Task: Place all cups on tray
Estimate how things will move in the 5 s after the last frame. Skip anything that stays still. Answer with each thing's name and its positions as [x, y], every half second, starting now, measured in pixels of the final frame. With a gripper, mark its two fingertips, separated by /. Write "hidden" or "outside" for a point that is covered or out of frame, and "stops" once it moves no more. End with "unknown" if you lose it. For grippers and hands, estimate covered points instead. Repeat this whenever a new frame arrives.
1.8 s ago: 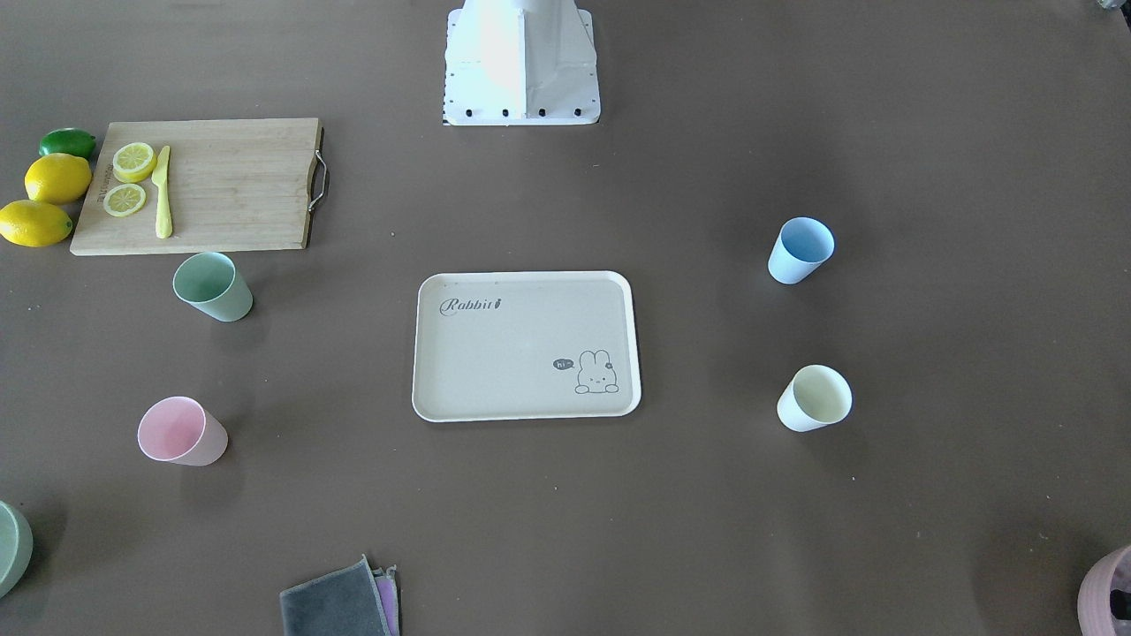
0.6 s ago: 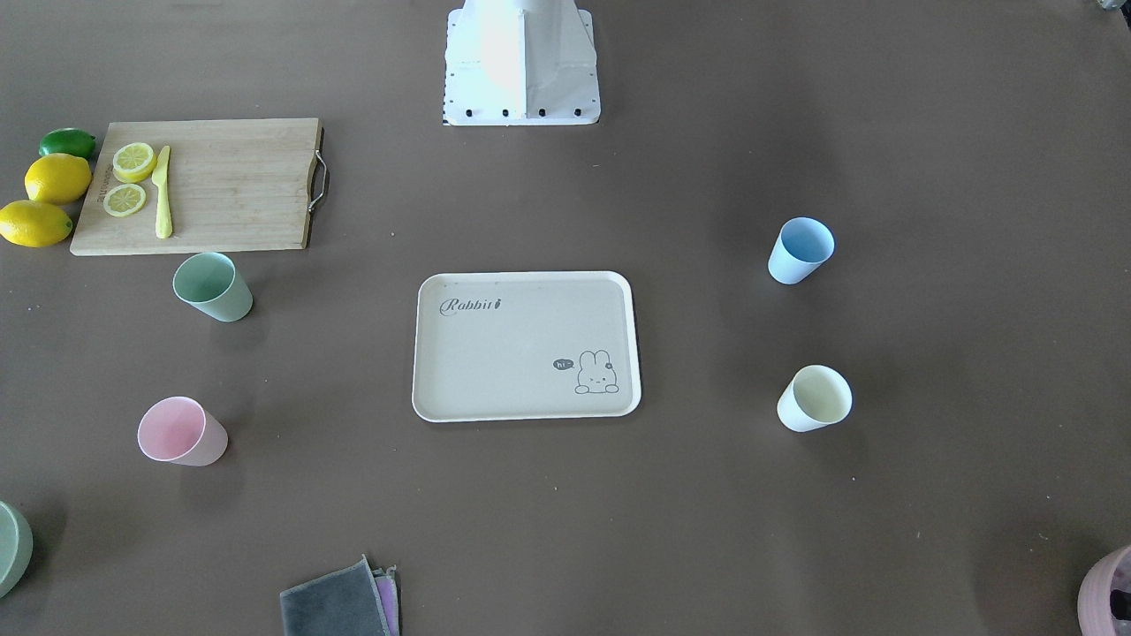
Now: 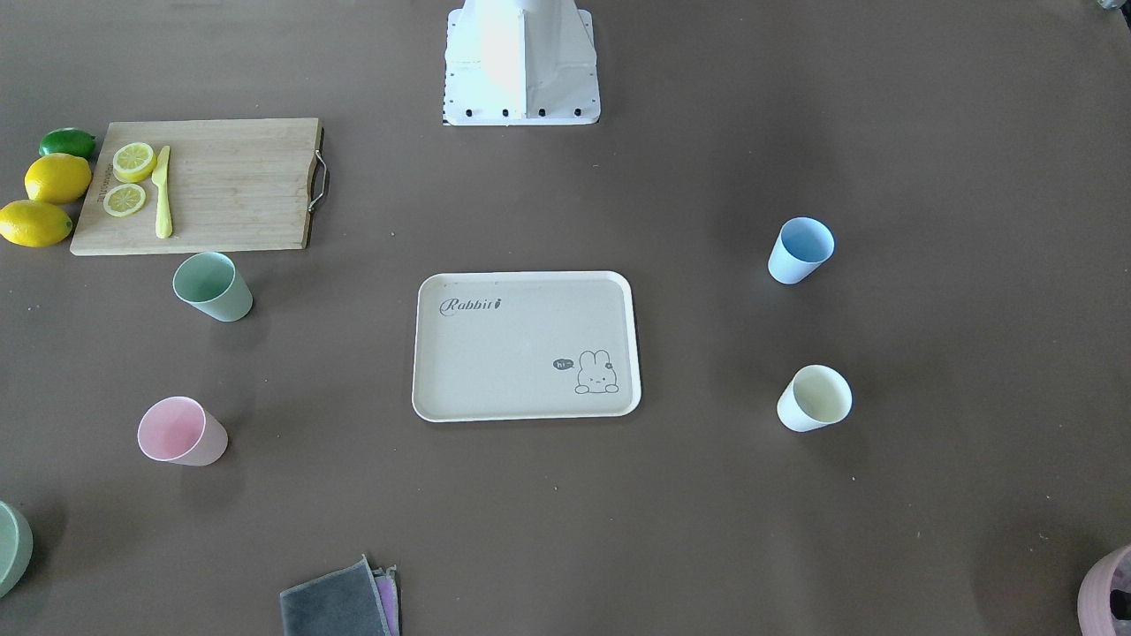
green cup: [212, 286] [212, 286] [212, 286] [212, 286] [212, 286] [212, 286] [227, 281] [277, 285] [356, 297] [403, 296] [420, 294]
robot's left gripper: outside outside outside outside outside outside outside/[1114, 162] [1012, 222]/[954, 214] [896, 241]/[840, 235] [863, 258]/[813, 253] [839, 259]/[810, 257]
robot's right gripper: outside outside [75, 268]/[10, 289] [162, 273]/[101, 292] [197, 279]/[138, 296] [207, 284]/[166, 297] [205, 285]/[203, 286] [266, 295]/[264, 296] [350, 305]/[348, 306] [401, 298]/[399, 299] [417, 296]/[415, 296]

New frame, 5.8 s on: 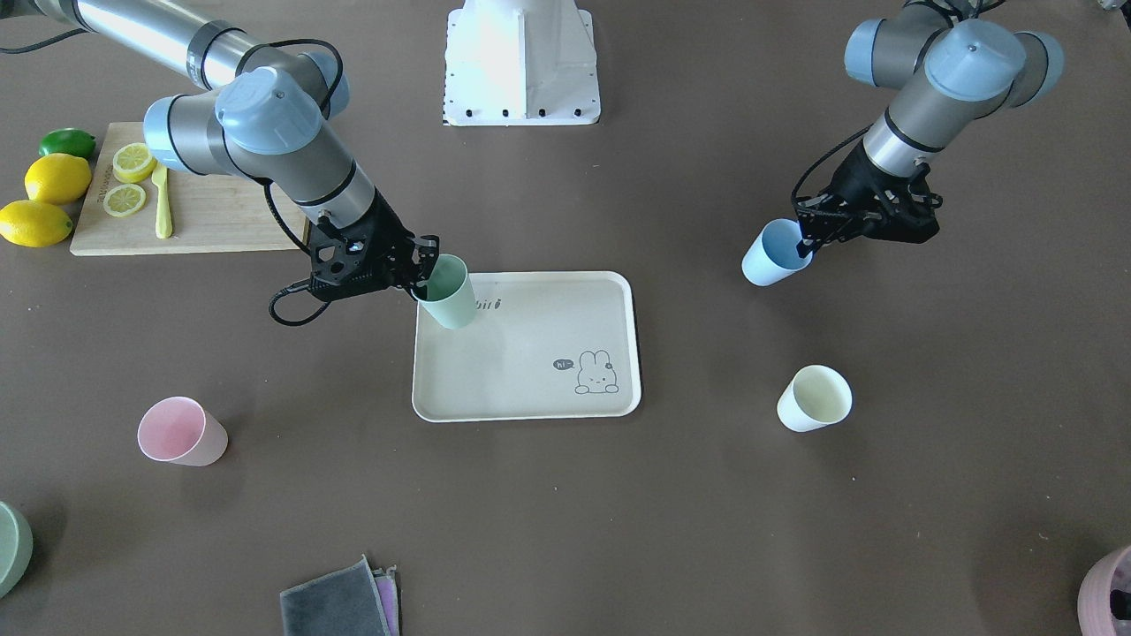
blue cup: [776, 253] [692, 272] [609, 292] [588, 298] stops
pink cup: [182, 431] [182, 431] [182, 431] [182, 431] [182, 431] [181, 430] [202, 426] [260, 417] [323, 389] [386, 359] [412, 352]
cream cup: [815, 397] [815, 397] [815, 397] [815, 397] [815, 397] [815, 397] [815, 397] [815, 397] [809, 396] [802, 394] [741, 382]
robot's left gripper: [759, 267]/[757, 267] [659, 291]/[657, 291] [615, 303]/[613, 303] [650, 309]/[602, 305] [714, 316]/[652, 311] [759, 331]/[695, 325] [862, 367]/[791, 359] [901, 392]/[831, 387] [879, 398]/[823, 394] [830, 397]/[820, 396] [748, 399]/[746, 398]
robot's right gripper: [432, 295]/[426, 297] [433, 294]/[379, 305] [313, 331]/[245, 345] [211, 386]/[137, 396] [174, 431]/[99, 437] [163, 436]/[118, 439] [168, 427]/[164, 428] [237, 419]/[233, 419] [342, 371]/[339, 371] [382, 353]/[380, 354] [411, 345]/[408, 345]

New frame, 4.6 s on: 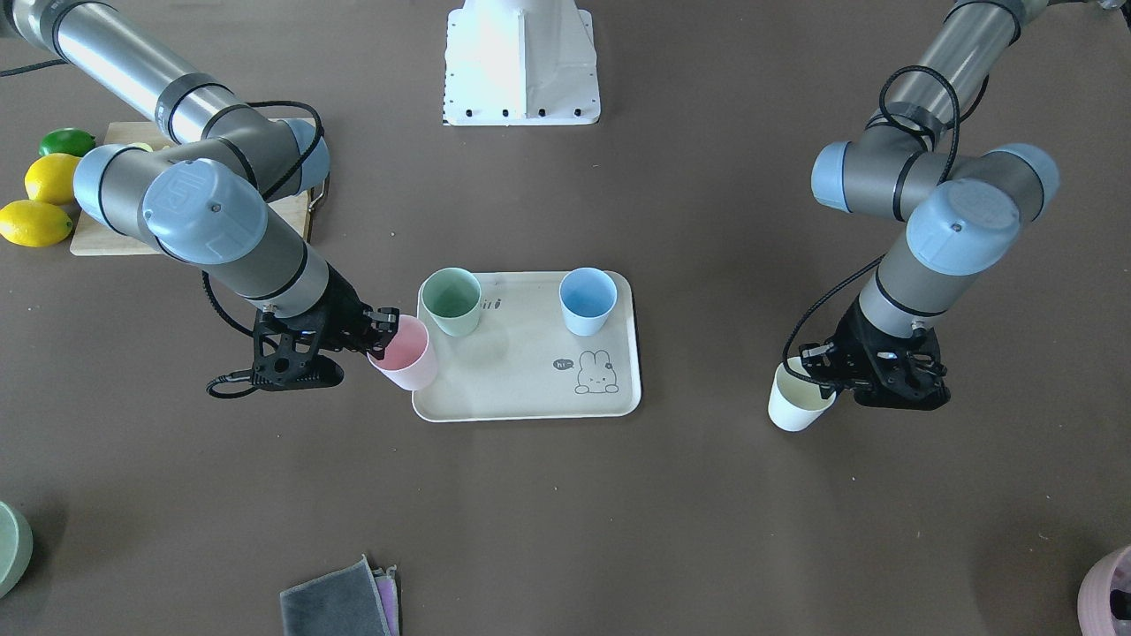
pink cup: [403, 352] [415, 352] [427, 353] [436, 353] stops
cream cup: [801, 394] [719, 377] [638, 360] [573, 347] [574, 351] stops
robot's left gripper: [814, 399]/[812, 399] [716, 391]/[714, 391] [626, 357]/[624, 357] [601, 348]/[595, 348] [753, 388]/[690, 380] [984, 387]/[904, 373] outside/[1050, 332] outside/[1069, 279] outside/[1106, 271] outside/[1129, 270] outside/[1127, 269]
robot's right gripper: [390, 350]/[387, 351] [416, 345]/[411, 346] [431, 356]/[385, 358] [386, 371]/[318, 374] [311, 385]/[243, 388] [103, 393]/[30, 403] outside outside outside stops

